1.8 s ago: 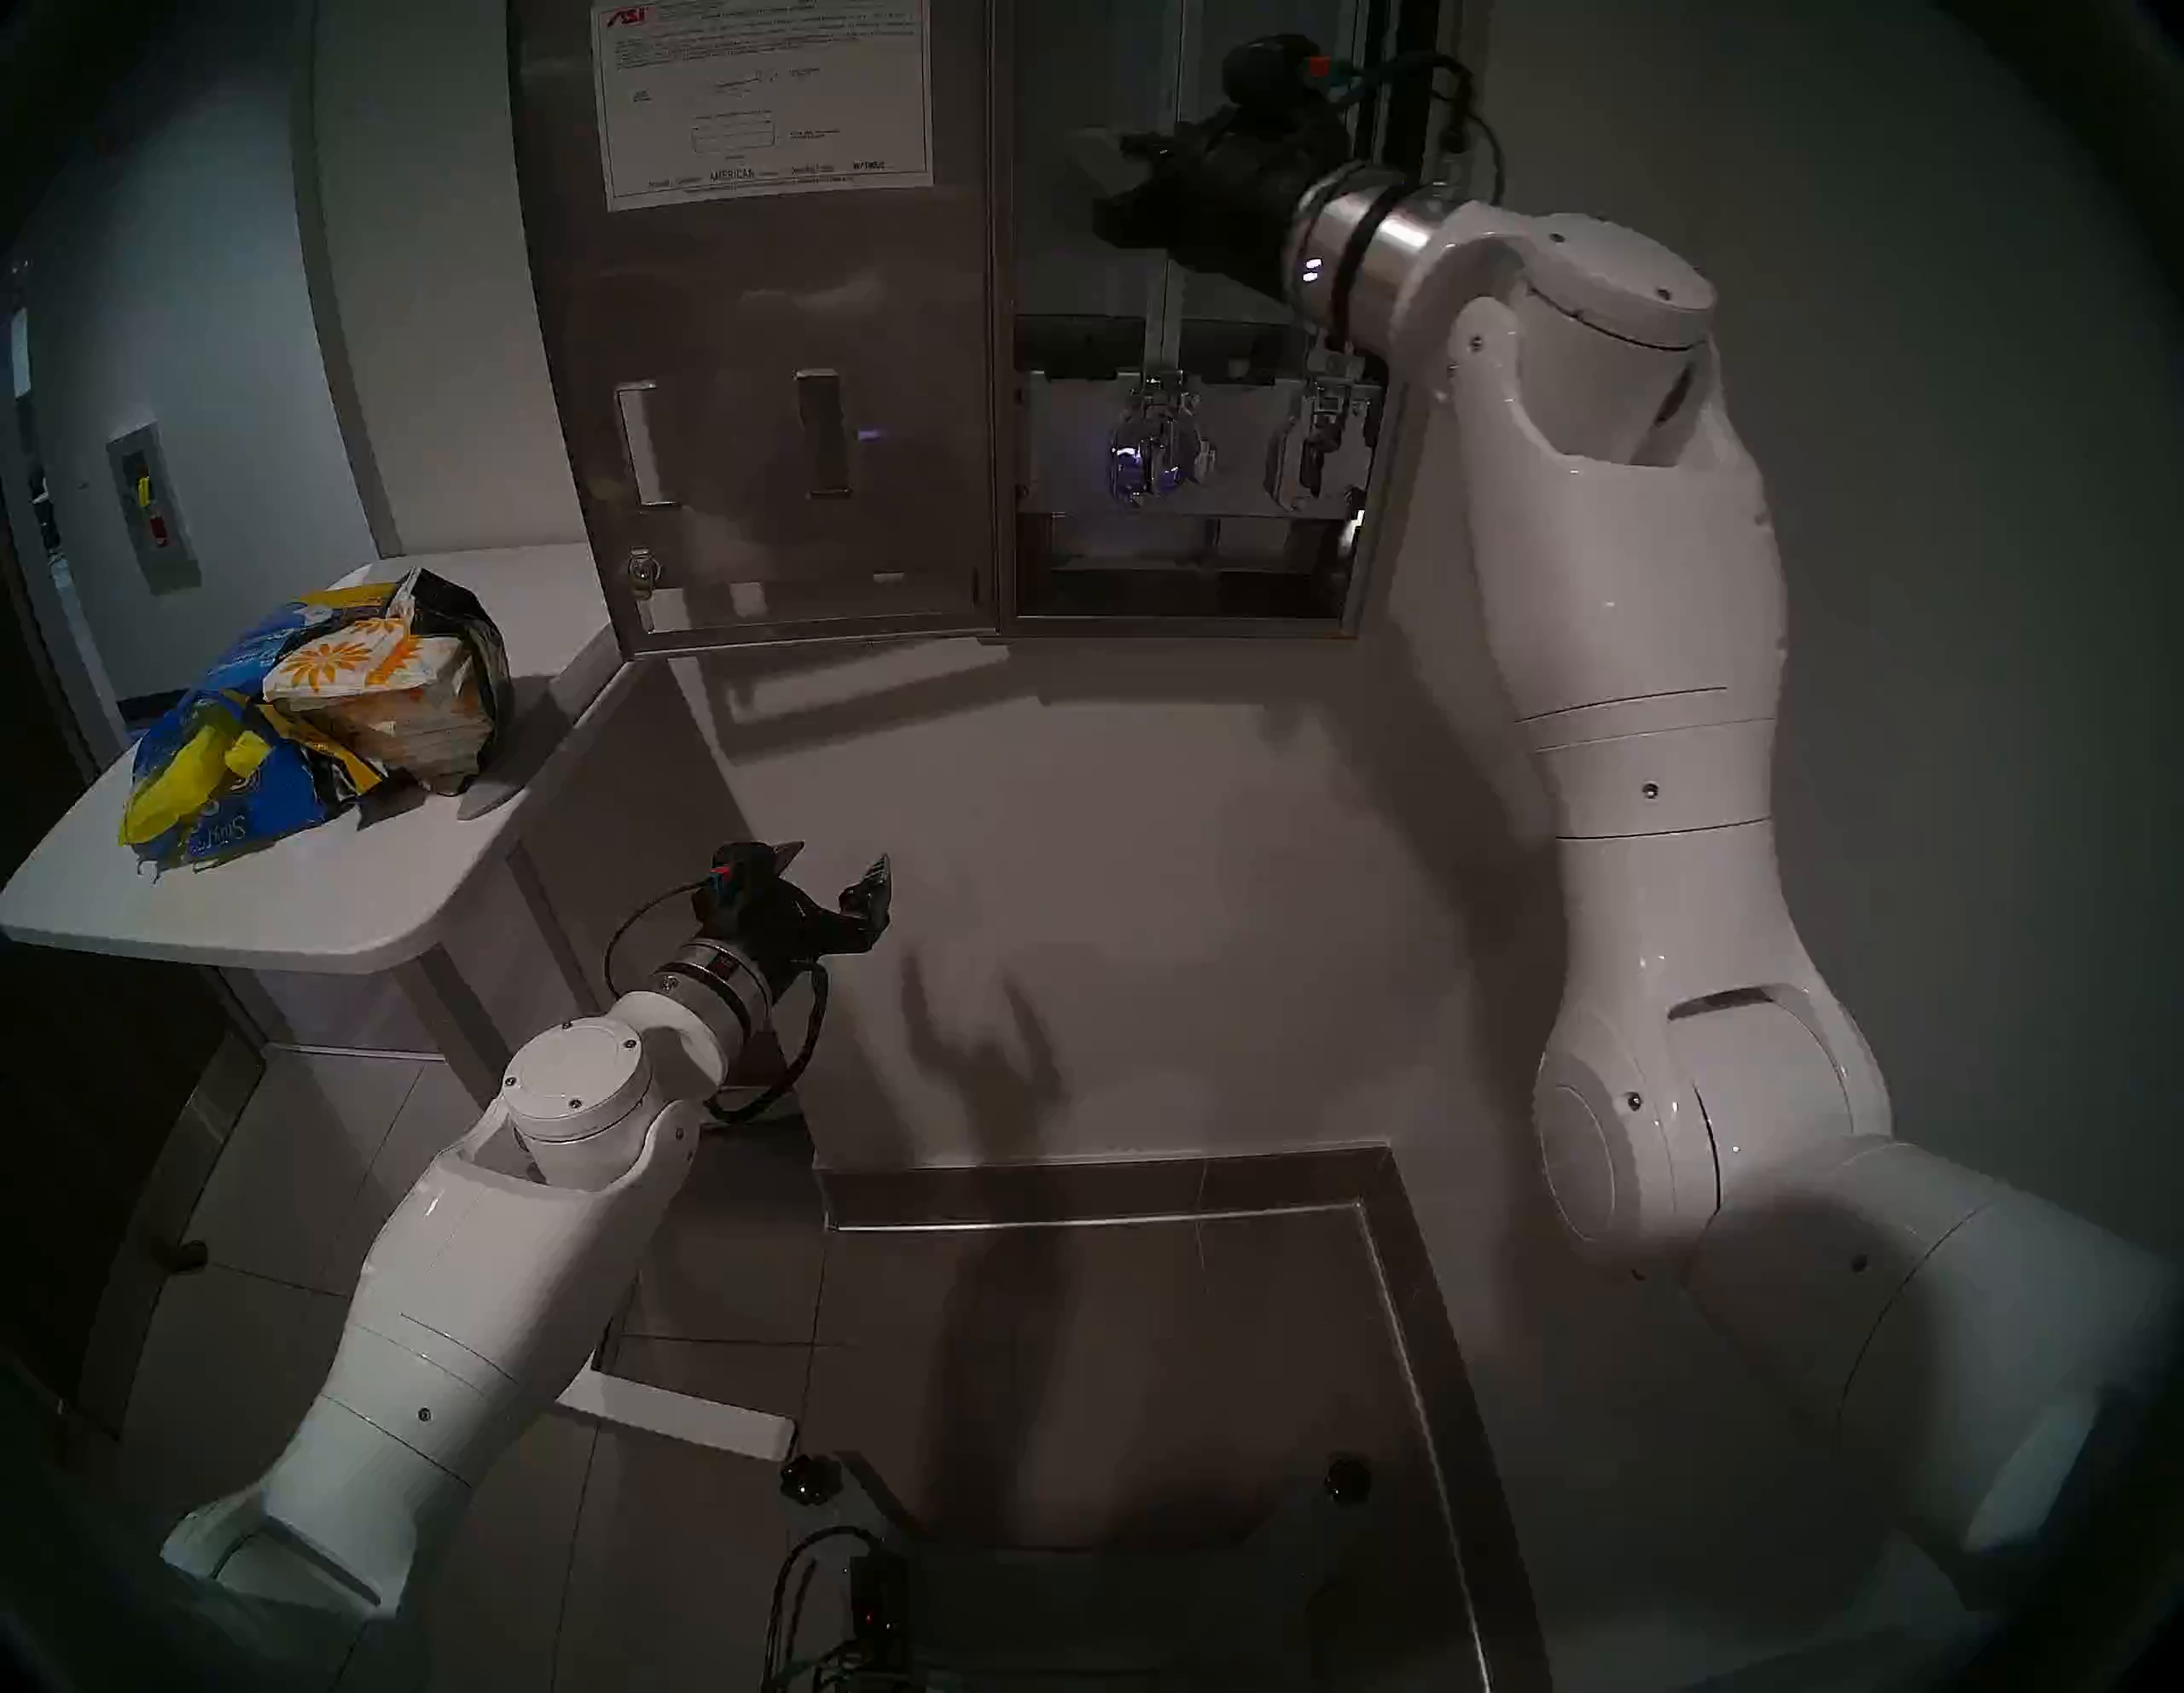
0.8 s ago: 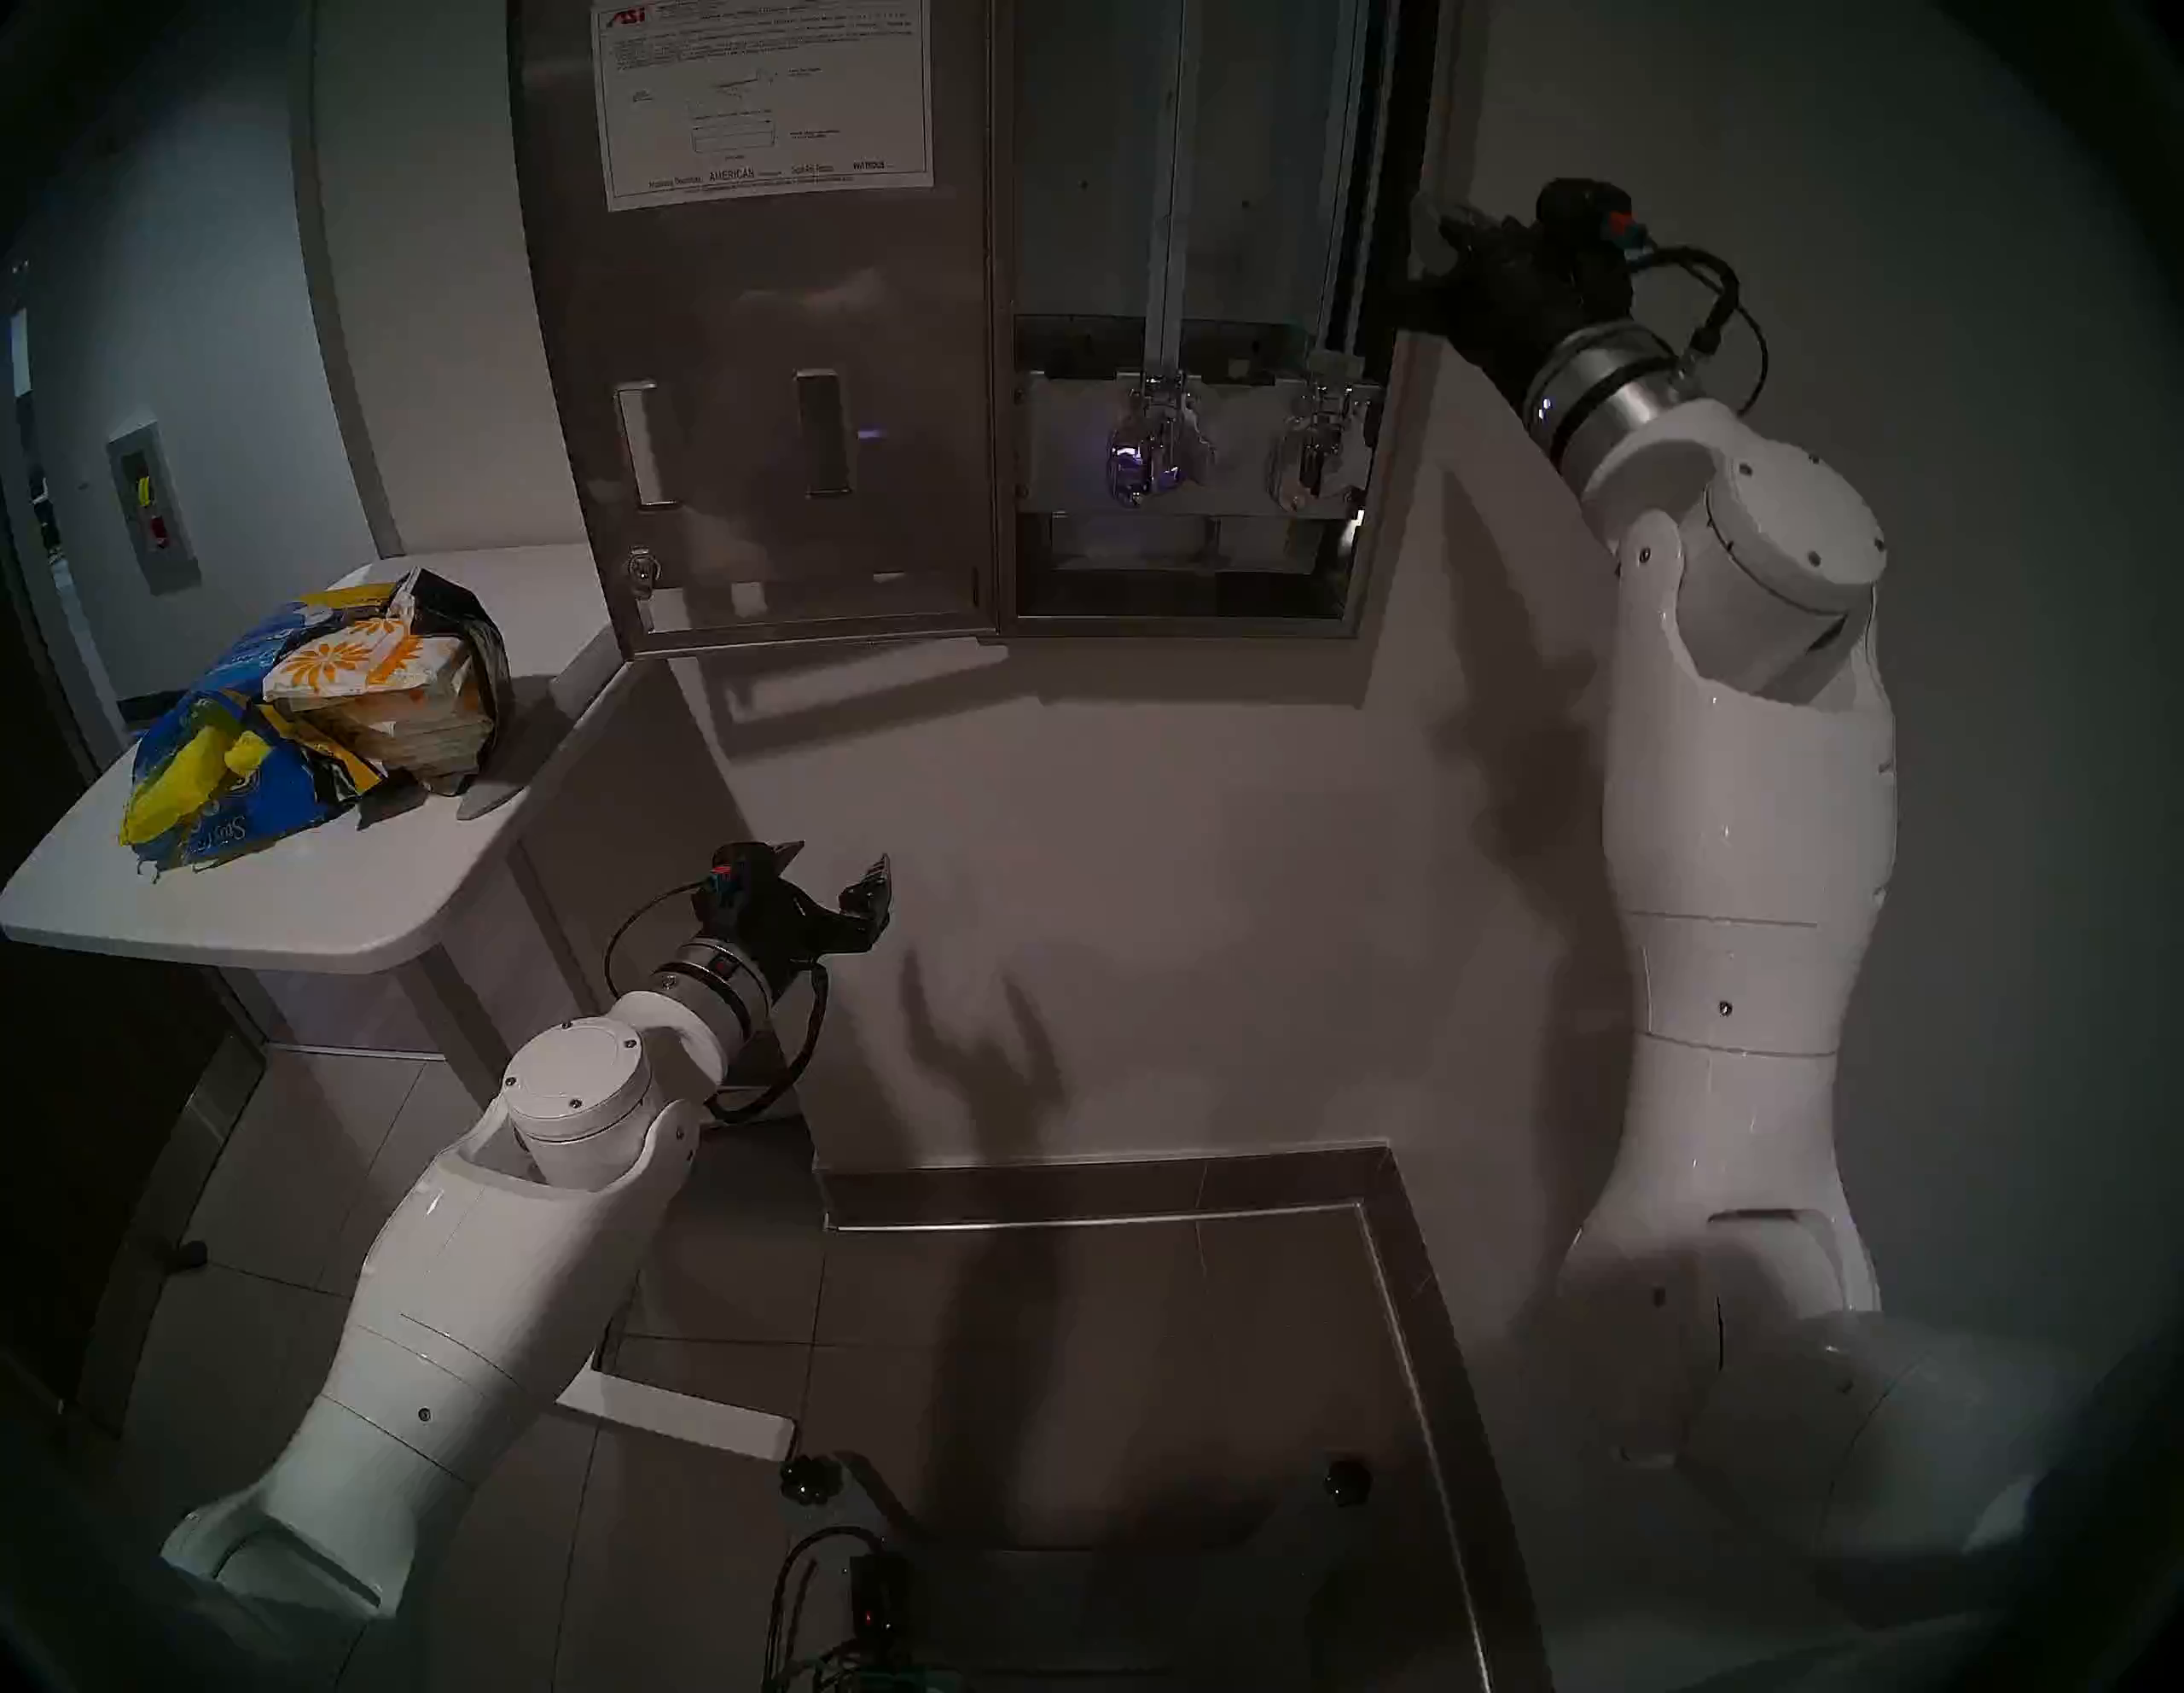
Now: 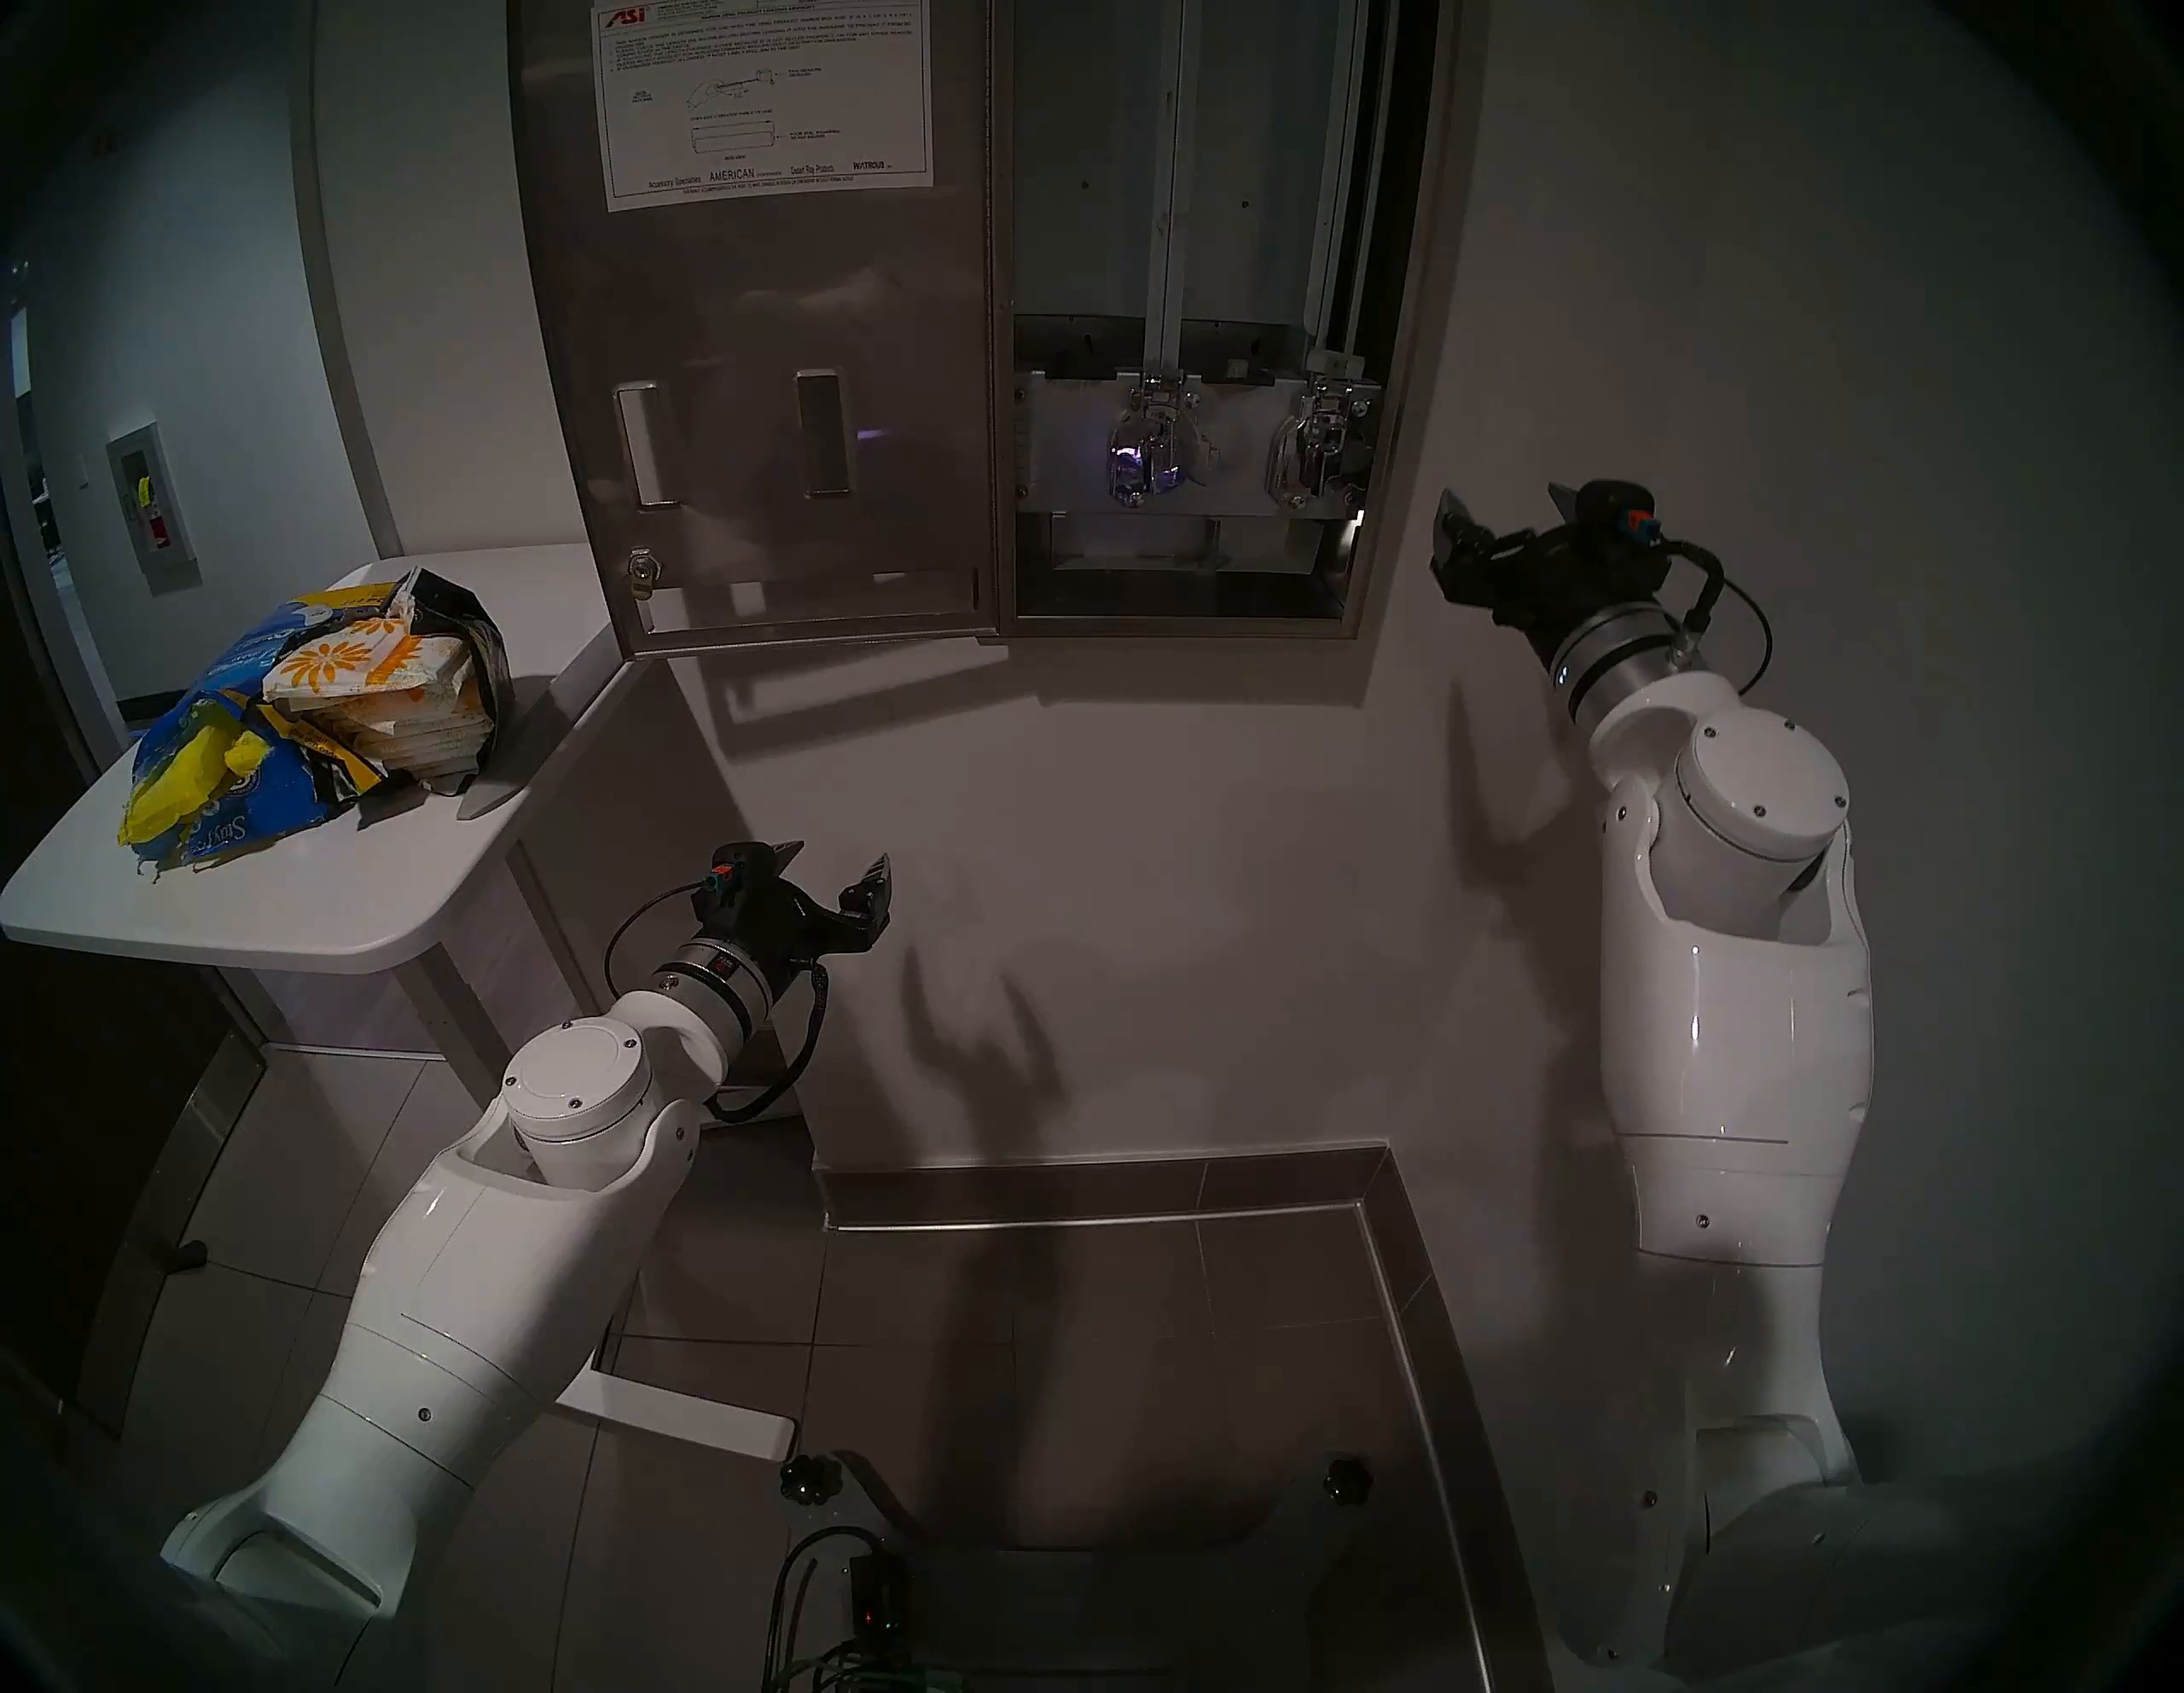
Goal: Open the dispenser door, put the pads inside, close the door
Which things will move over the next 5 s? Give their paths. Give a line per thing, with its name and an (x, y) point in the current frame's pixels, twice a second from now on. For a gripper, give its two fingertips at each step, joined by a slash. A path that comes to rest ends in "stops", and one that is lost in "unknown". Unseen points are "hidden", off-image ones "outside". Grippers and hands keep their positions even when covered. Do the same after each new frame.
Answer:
robot's left gripper: (778, 864)/(863, 878) (778, 864)/(863, 878) (778, 864)/(863, 878) (778, 864)/(863, 878) (794, 858)/(879, 877) (819, 779)/(904, 816) (819, 662)/(906, 718) (803, 544)/(897, 615) (754, 480)/(849, 573) (704, 429)/(802, 528) (706, 411)/(812, 488)
robot's right gripper: (1551, 517)/(1501, 519) (1564, 606)/(1461, 604) (1524, 619)/(1426, 619) stops

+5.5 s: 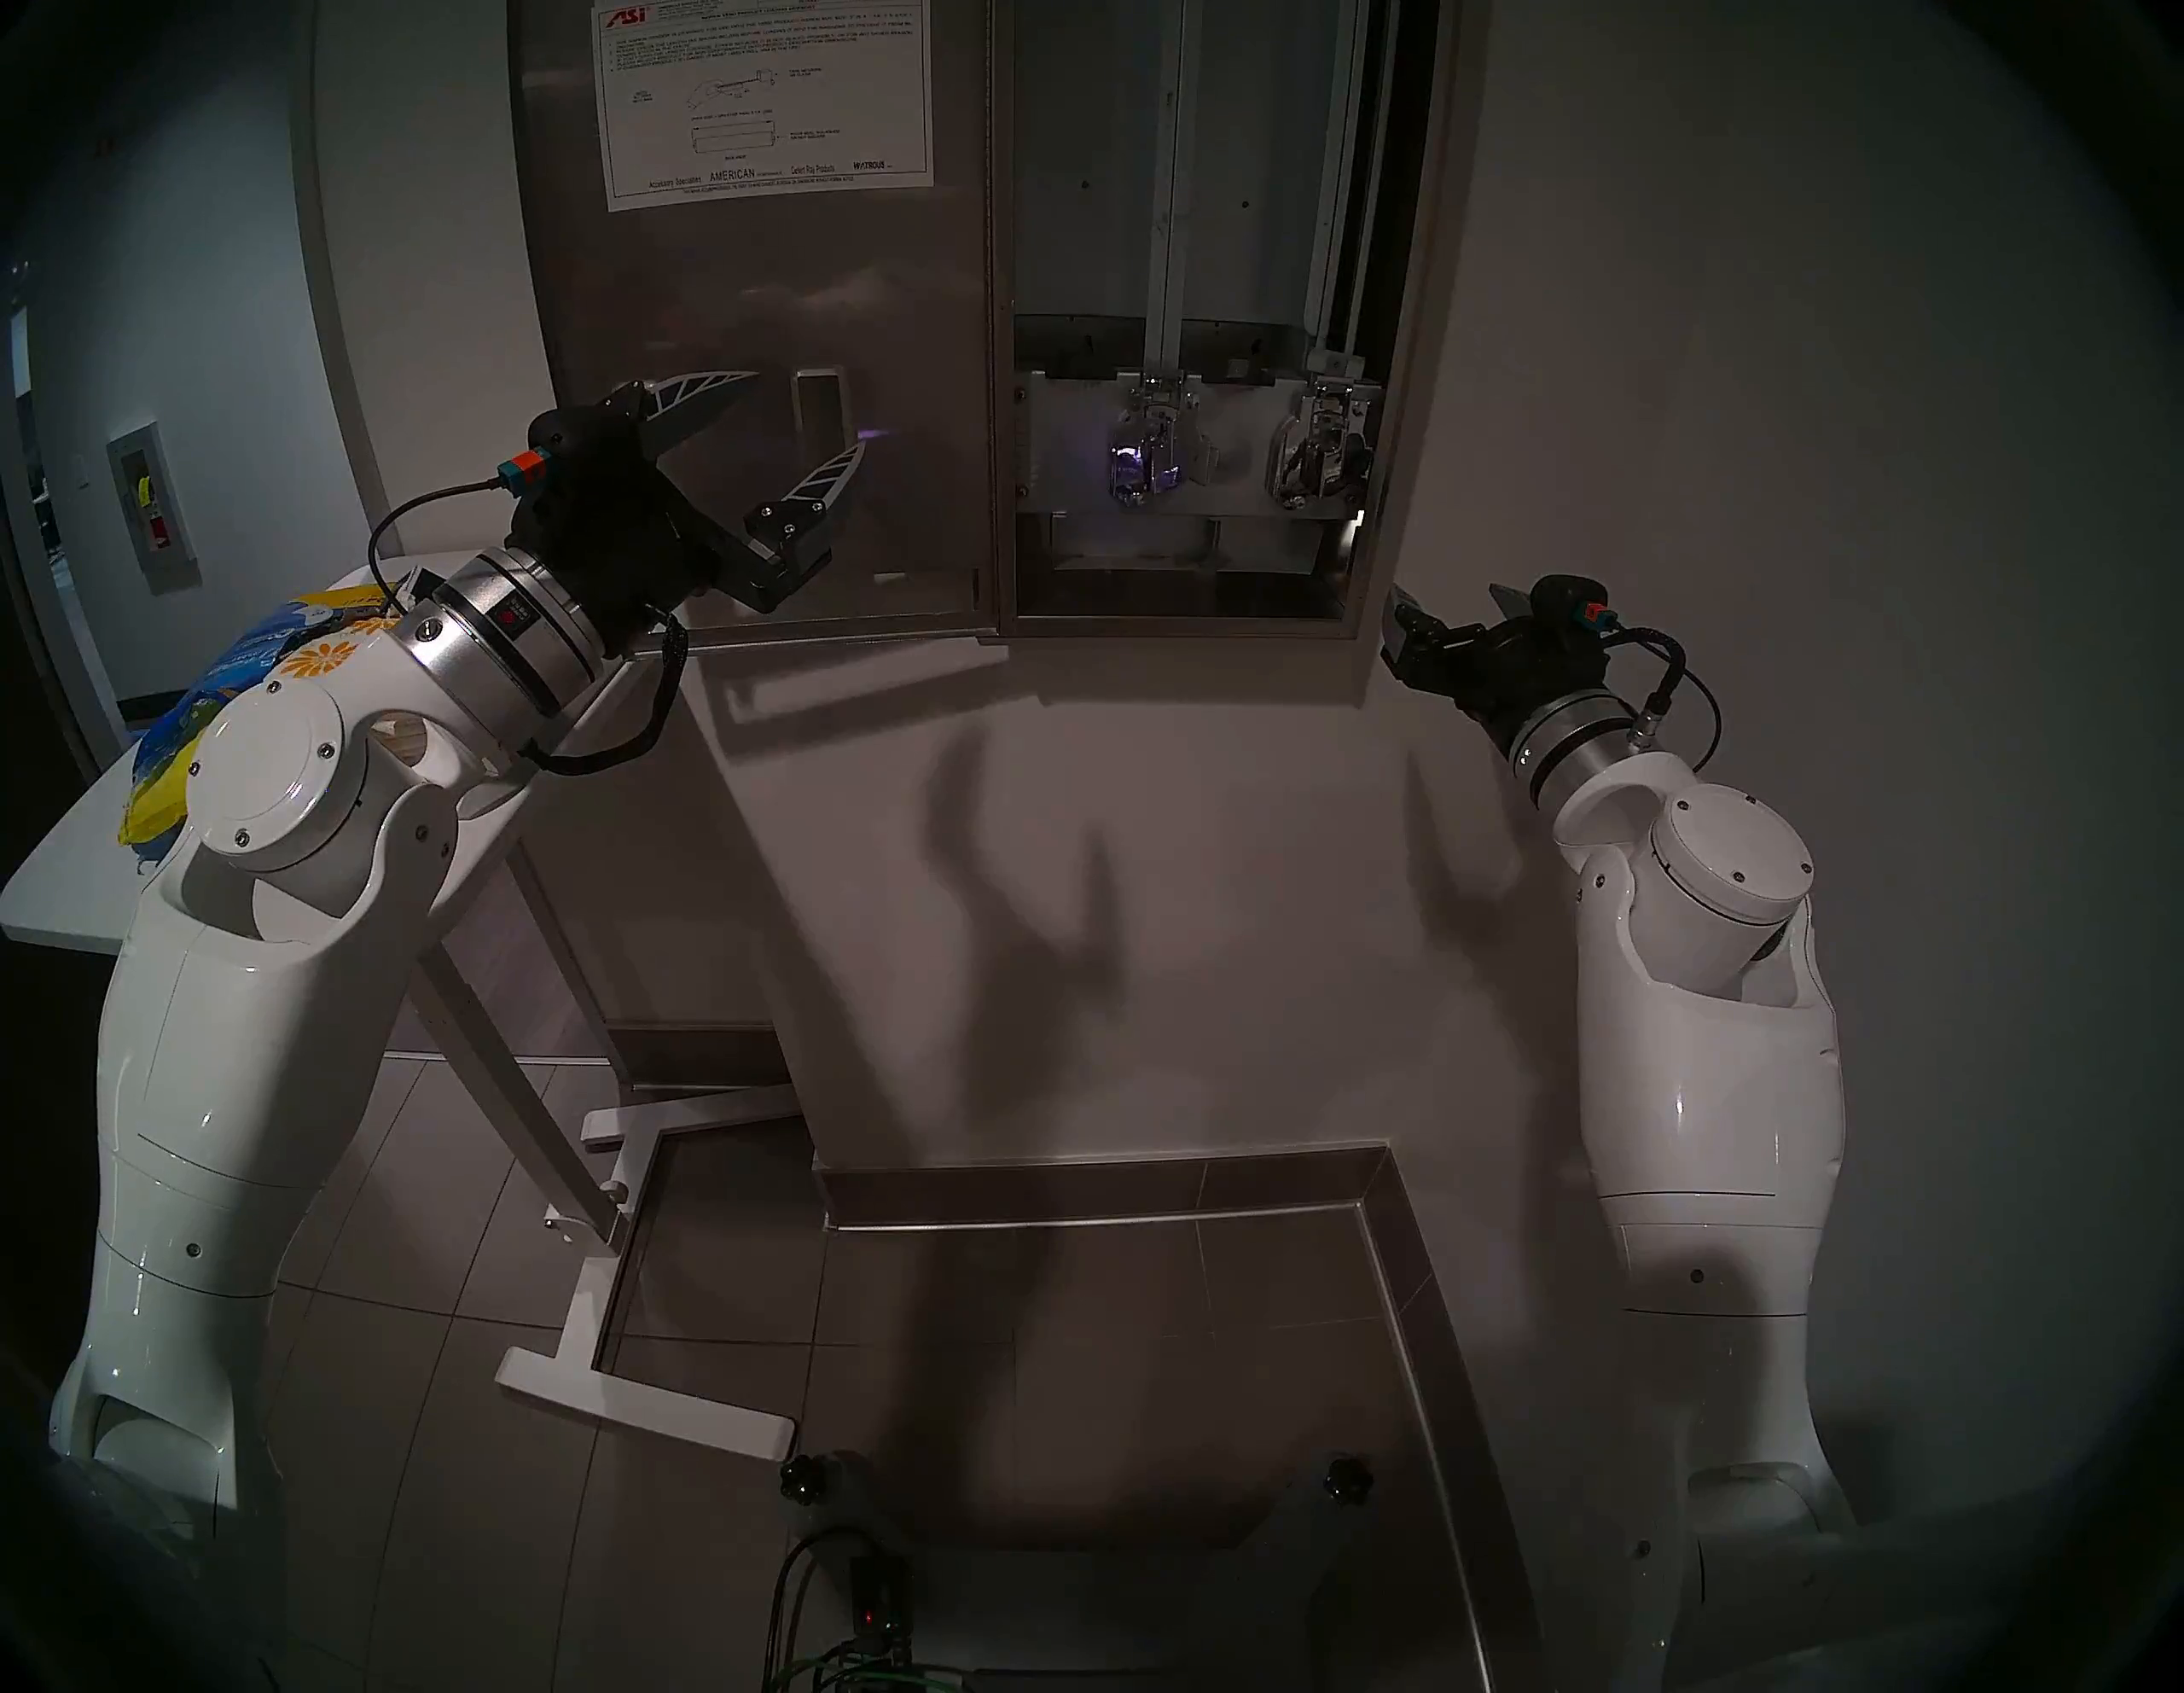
robot's left gripper: (702, 406)/(809, 478) (708, 357)/(821, 458) (695, 356)/(809, 522) (590, 477)/(669, 664) (428, 604)/(472, 782) (274, 618)/(314, 785) (237, 633)/(270, 793) (204, 636)/(235, 788) stops

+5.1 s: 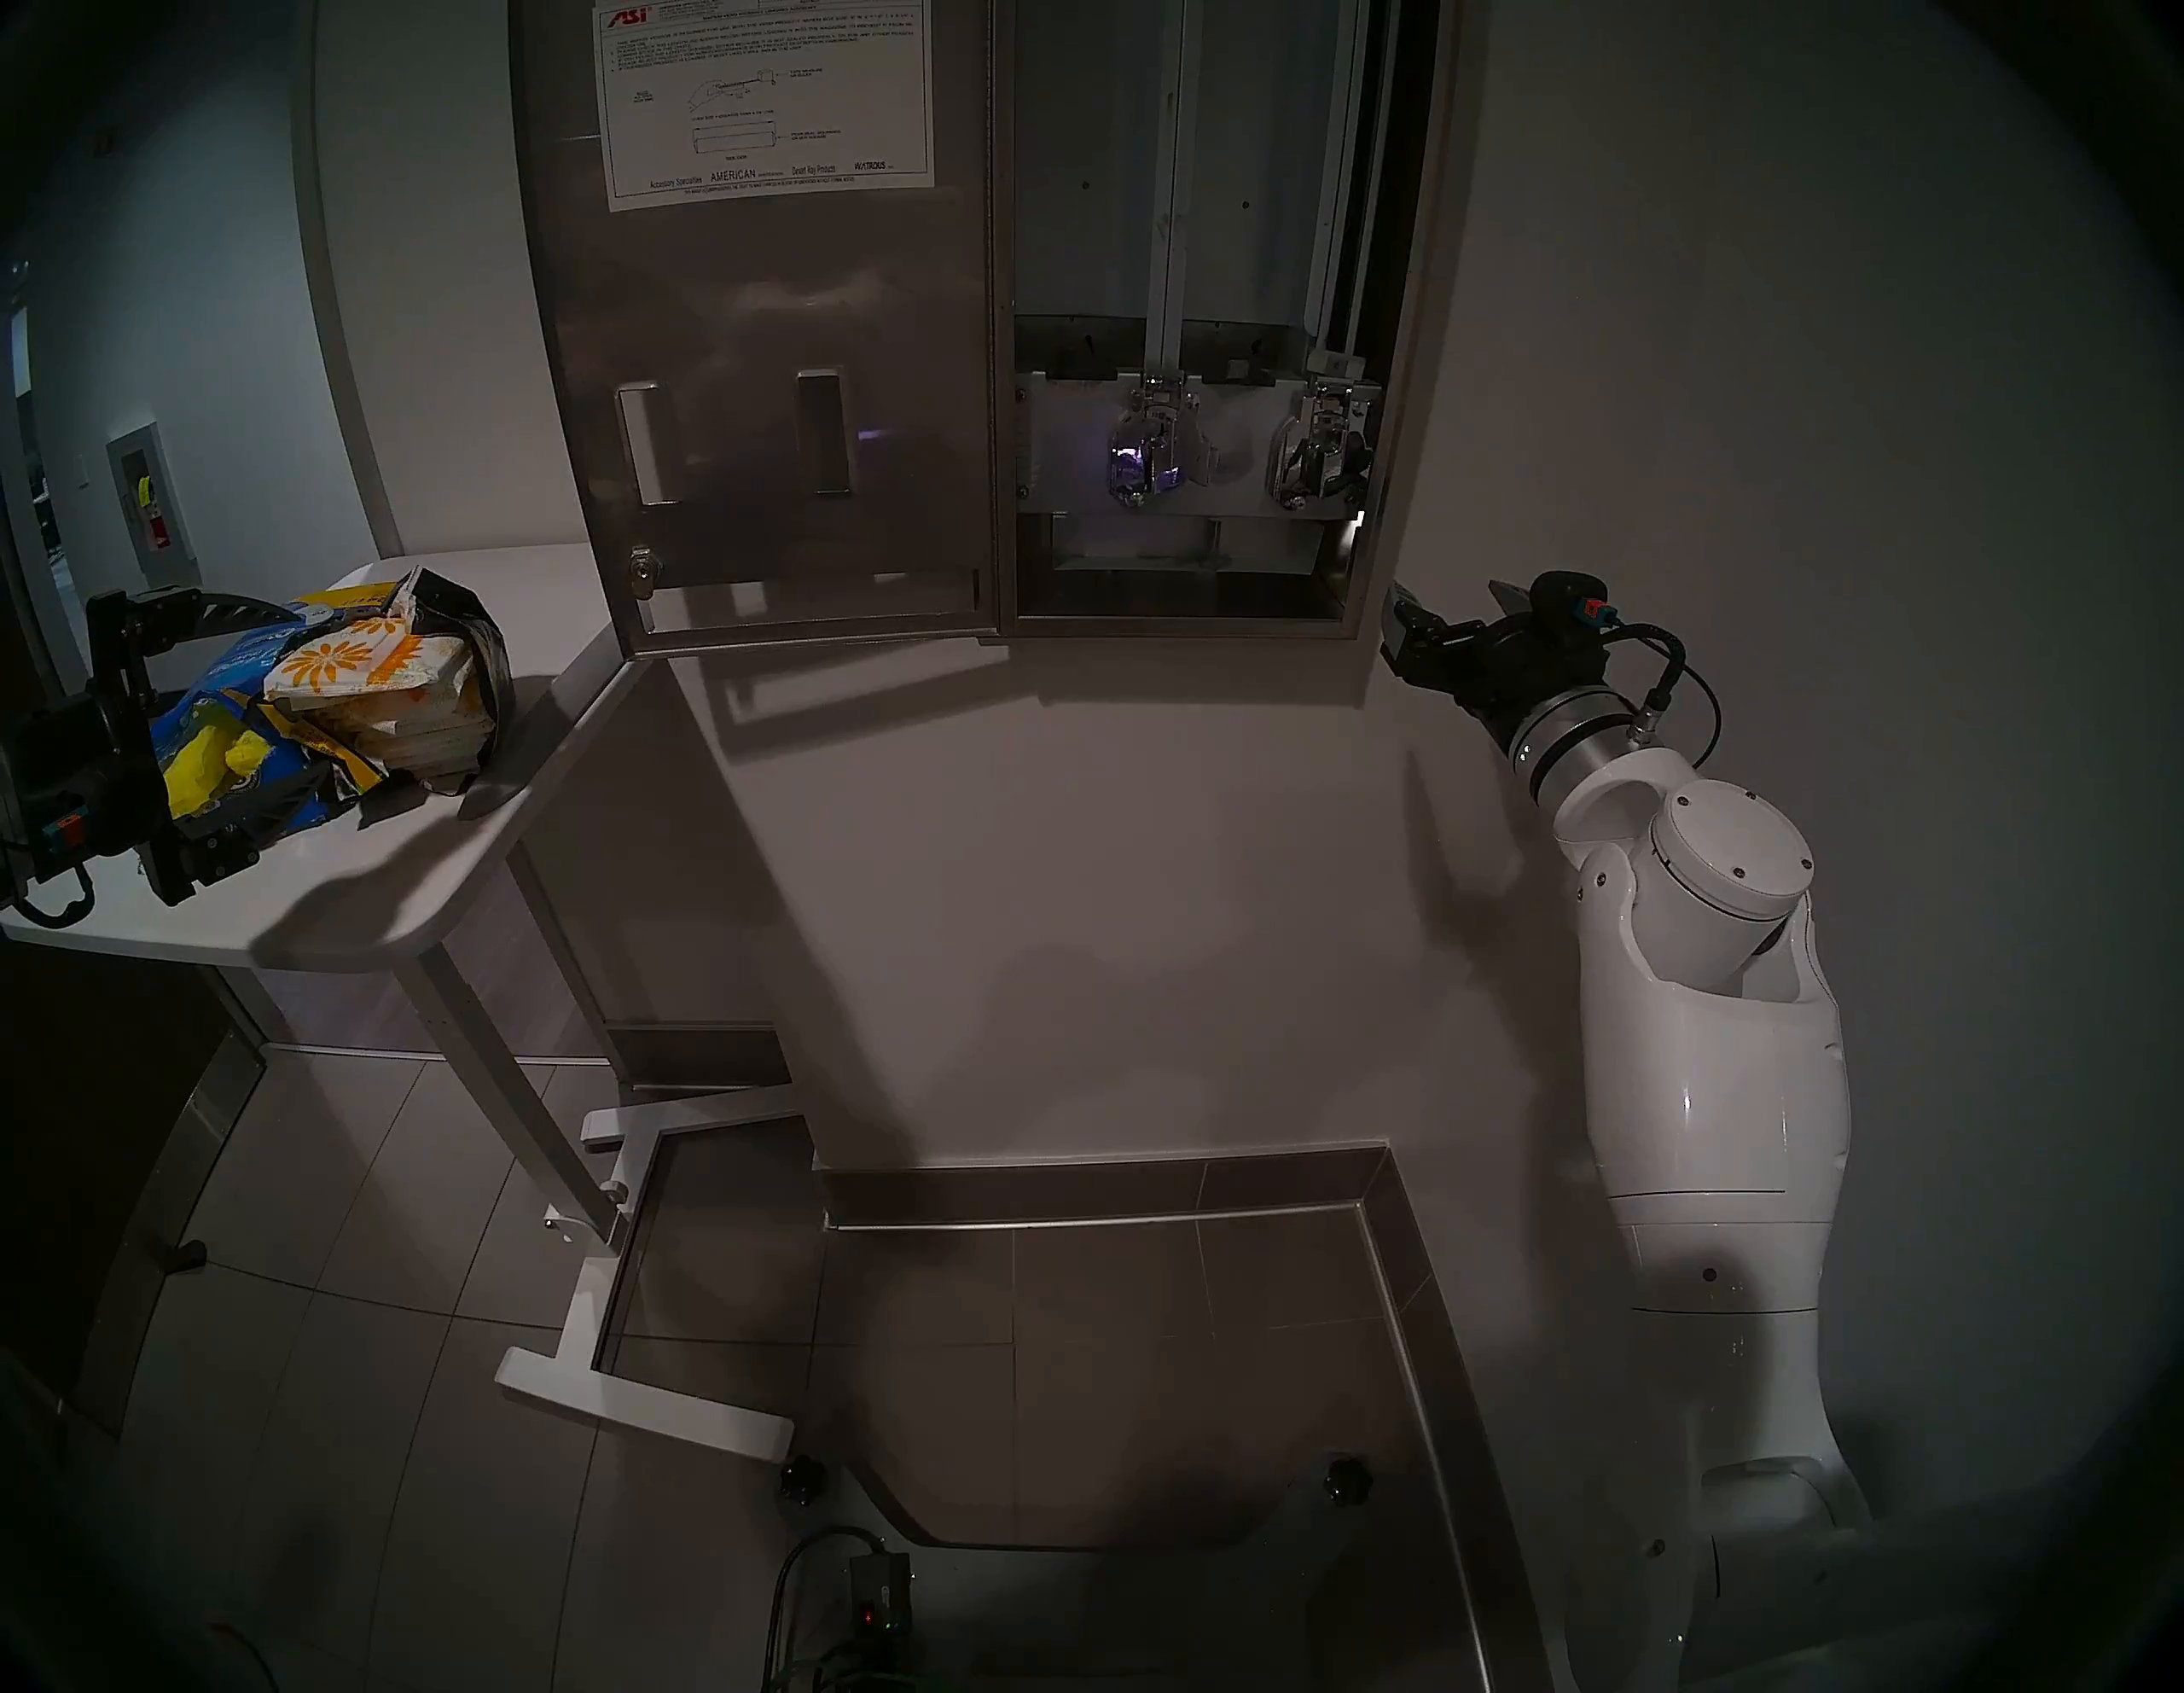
robot's left gripper: (220, 634)/(251, 784) (251, 654)/(280, 798) (250, 622)/(279, 761) (242, 594)/(270, 732) (230, 586)/(259, 722) (252, 572)/(286, 704) (245, 553)/(280, 686) (221, 548)/(257, 683) (215, 564)/(250, 699) (225, 564)/(261, 700) (244, 578)/(269, 674)

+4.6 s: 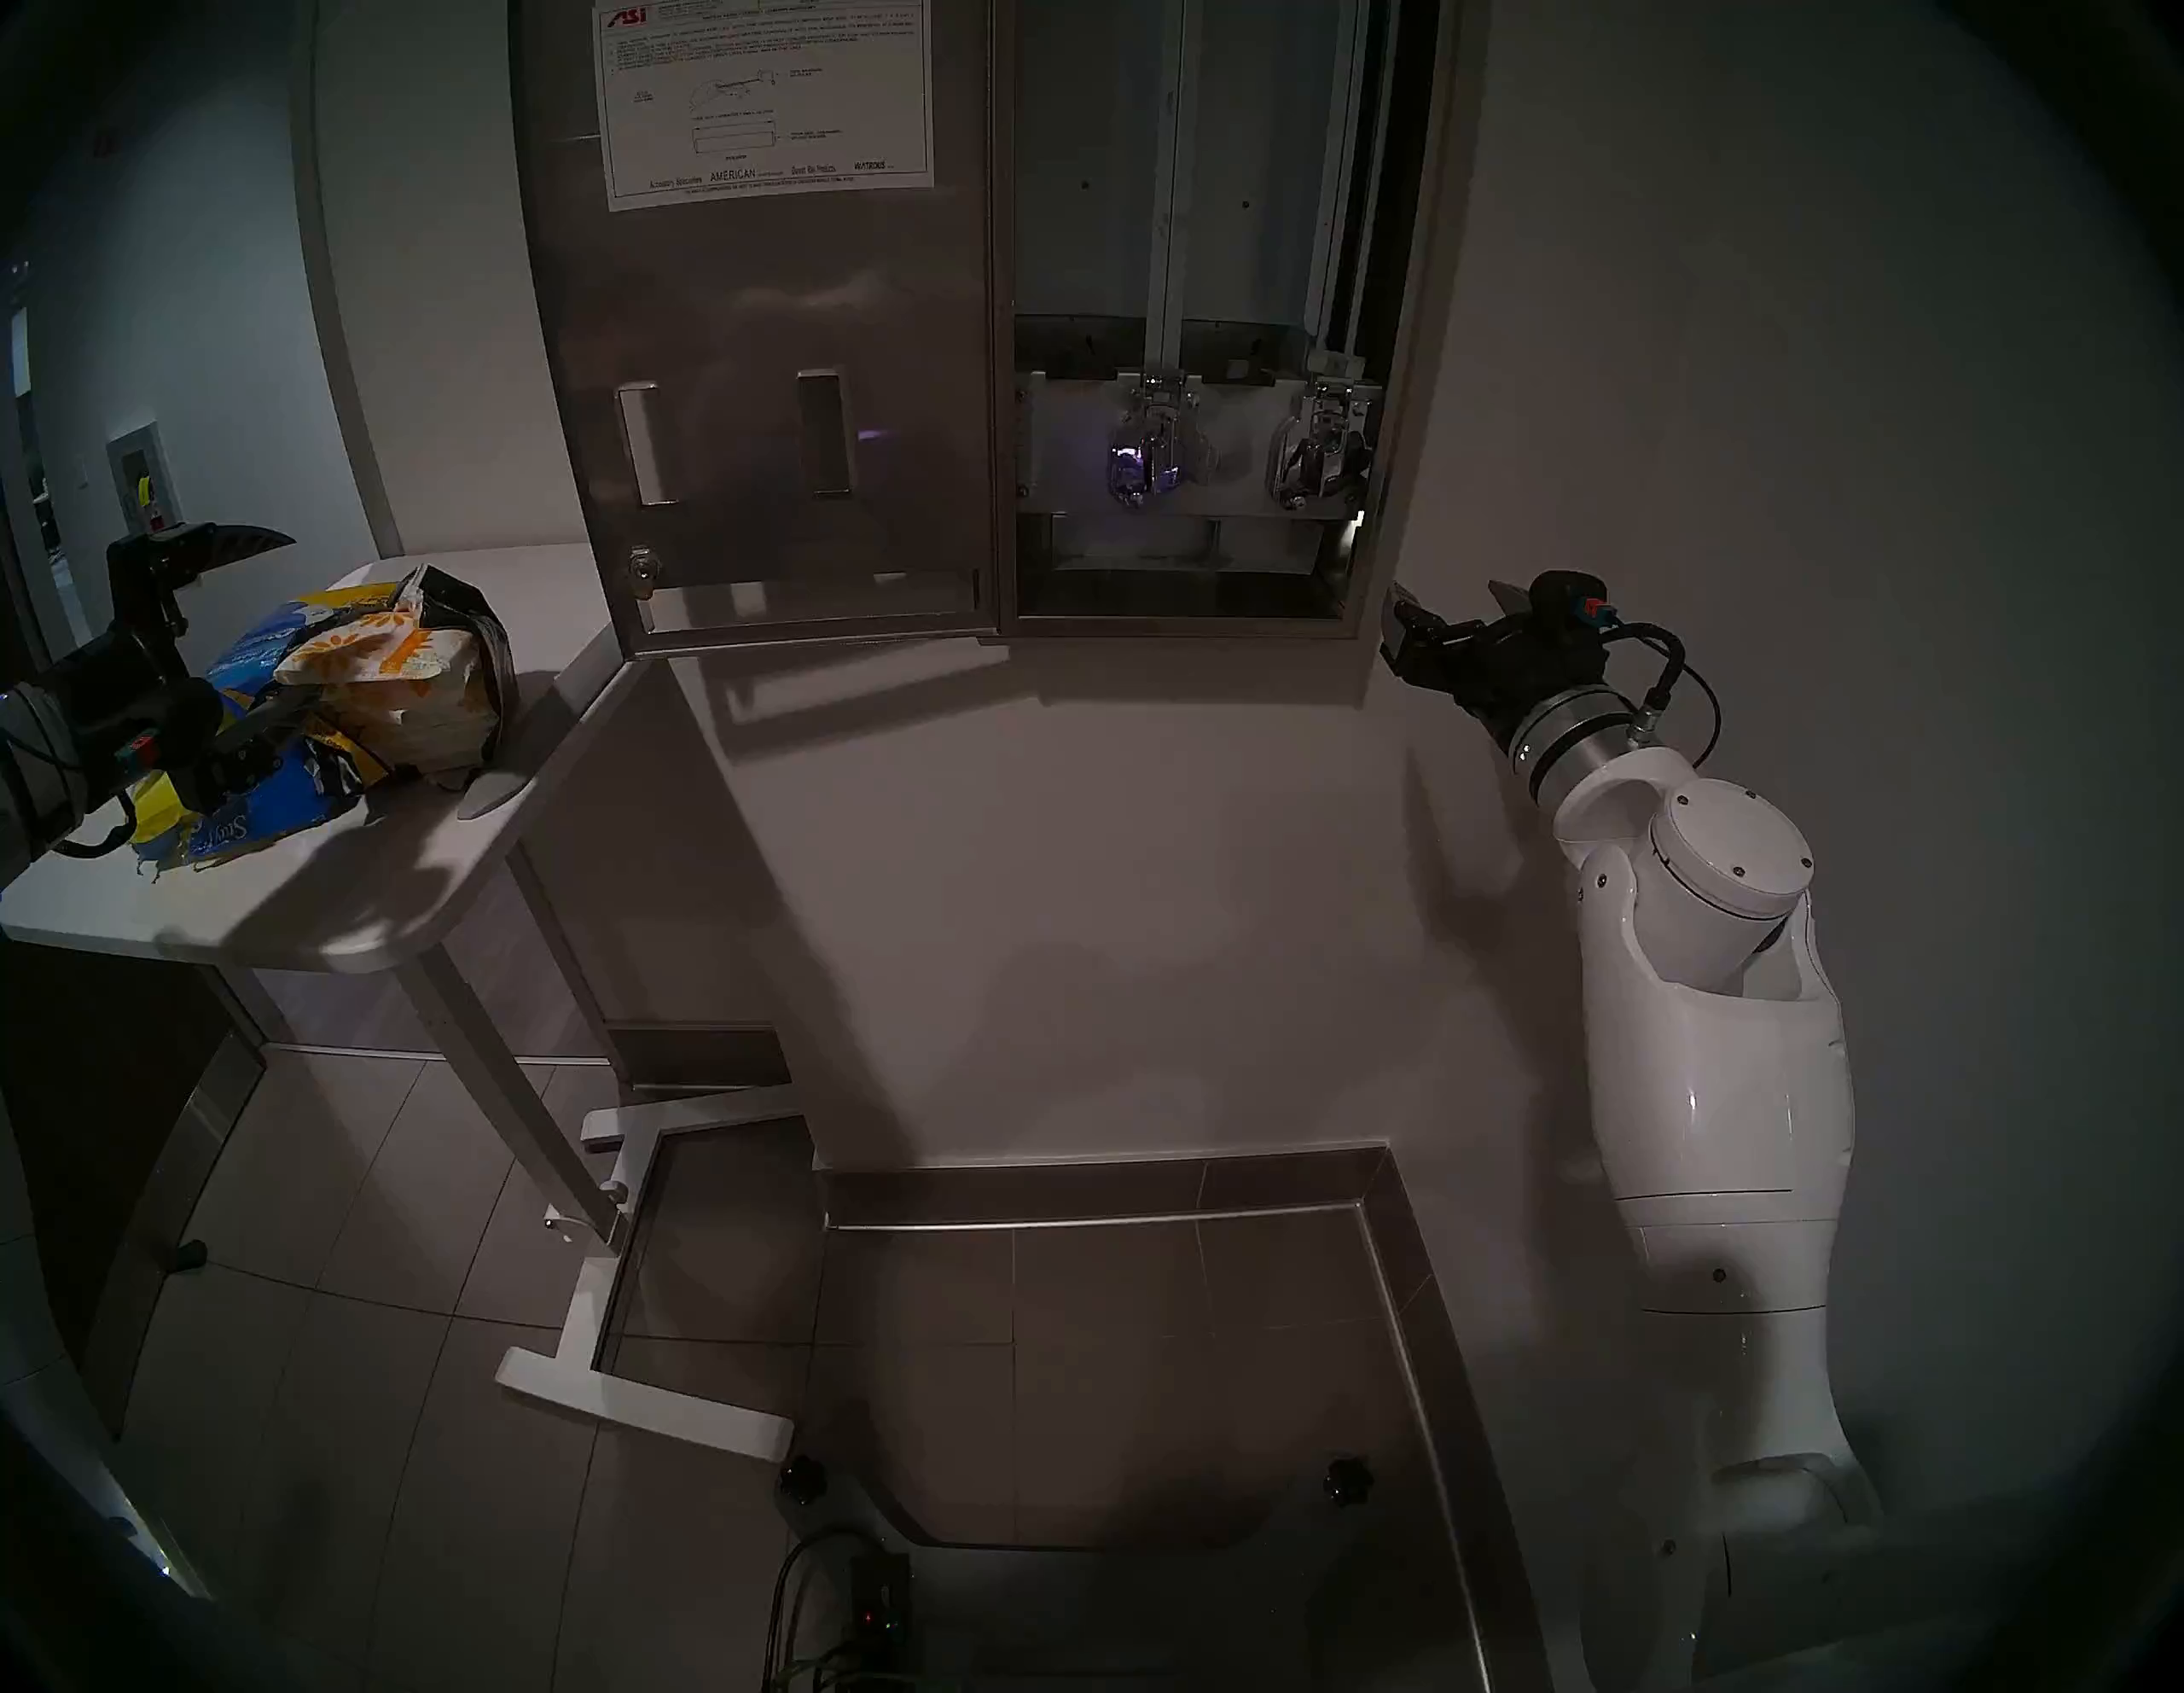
white pad with orange flowers: (379, 652) (392, 652) (396, 652) (402, 657) (406, 659) (406, 654) (406, 641) (409, 616) (434, 573) (497, 545) (579, 520)
robot's left gripper: (226, 561)/(262, 697) (247, 583)/(270, 670) (257, 605)/(271, 656) (267, 643)/(269, 648) (258, 638)/(260, 644) (257, 639)/(258, 645) (262, 600)/(264, 605) (260, 571)/(263, 577) (270, 526)/(273, 532) (311, 494)/(314, 501) (387, 467)/(392, 474)

